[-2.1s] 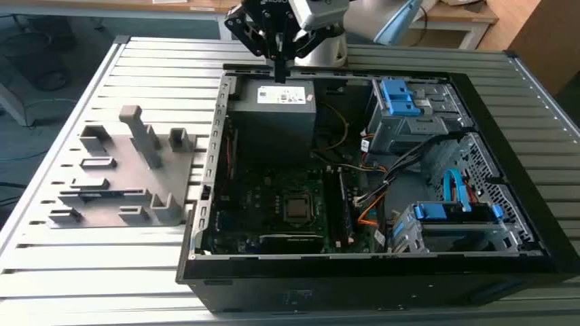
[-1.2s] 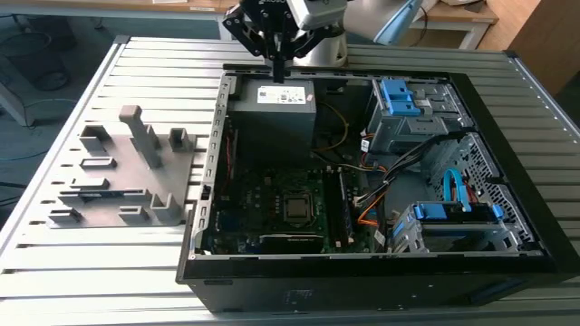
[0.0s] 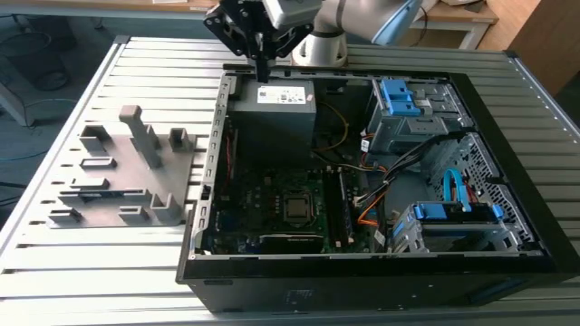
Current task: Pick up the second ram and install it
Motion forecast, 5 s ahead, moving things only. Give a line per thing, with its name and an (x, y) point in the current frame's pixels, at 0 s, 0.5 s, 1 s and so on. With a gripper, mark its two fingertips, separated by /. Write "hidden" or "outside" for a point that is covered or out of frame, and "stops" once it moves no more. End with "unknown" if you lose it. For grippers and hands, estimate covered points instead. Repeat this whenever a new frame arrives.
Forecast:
gripper: (265, 80)/(264, 80) (254, 80)/(254, 80) (247, 79)/(247, 79) (240, 79)/(240, 79) (233, 79)/(233, 79) (228, 79)/(228, 79) (223, 79)/(223, 79) (217, 79)/(217, 79) (213, 79)/(213, 79) (209, 79)/(209, 79) (205, 79)/(205, 79)

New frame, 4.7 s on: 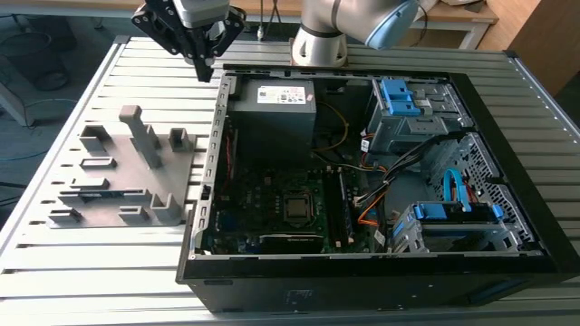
gripper: (207, 79)/(207, 79) (203, 79)/(203, 79) (197, 79)/(197, 79) (191, 79)/(191, 79) (186, 79)/(186, 79) (180, 79)/(180, 79) (174, 79)/(174, 79) (169, 79)/(169, 79) (165, 79)/(165, 79) (161, 79)/(160, 79) (156, 79)/(156, 79)

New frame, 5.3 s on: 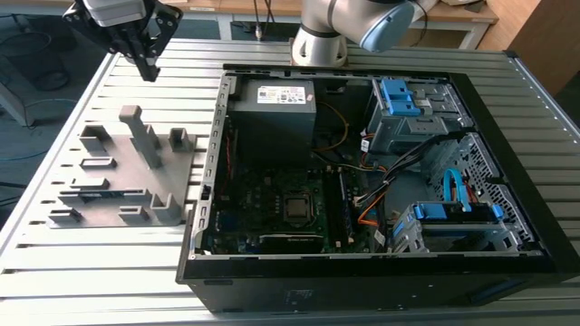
gripper: (153, 79)/(153, 79) (149, 79)/(149, 79) (145, 78)/(145, 78) (142, 78)/(142, 78) (138, 78)/(138, 78) (134, 78)/(134, 78) (127, 78)/(127, 78) (119, 78)/(119, 78) (112, 78)/(112, 78) (107, 78)/(107, 78) (101, 78)/(101, 78)

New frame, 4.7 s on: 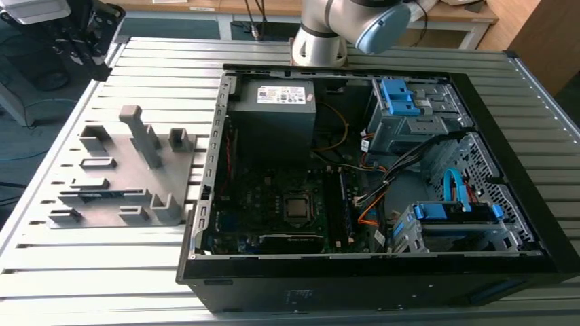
gripper: (104, 78)/(104, 78) (99, 78)/(99, 78) (94, 78)/(94, 78) (89, 78)/(89, 78) (82, 78)/(82, 78) (73, 78)/(73, 78) (66, 78)/(66, 78) (61, 78)/(61, 78) (55, 78)/(55, 78) (48, 78)/(48, 78) (44, 78)/(43, 78)

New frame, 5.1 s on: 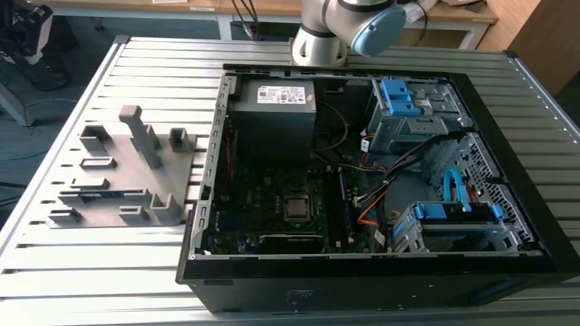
gripper: (43, 78)/(43, 78) (39, 78)/(39, 78) (34, 78)/(34, 78) (29, 78)/(29, 78) (22, 81)/(22, 81) (17, 85)/(17, 85) (17, 85)/(17, 85) (19, 87)/(19, 87) (24, 92)/(24, 92) (27, 95)/(27, 95) (29, 98)/(29, 98)

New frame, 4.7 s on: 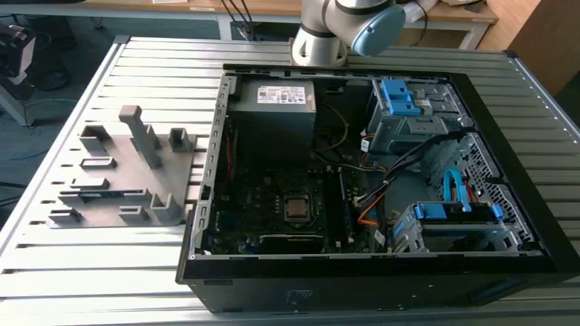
gripper: (28, 97)/(28, 97) (29, 99)/(29, 99) (31, 101)/(31, 101) (33, 103)/(33, 103) (34, 105)/(34, 105) (36, 106)/(35, 106) (37, 108)/(37, 108) (39, 110)/(38, 110) (40, 112)/(40, 112) (42, 114)/(42, 114) (44, 117)/(44, 117)

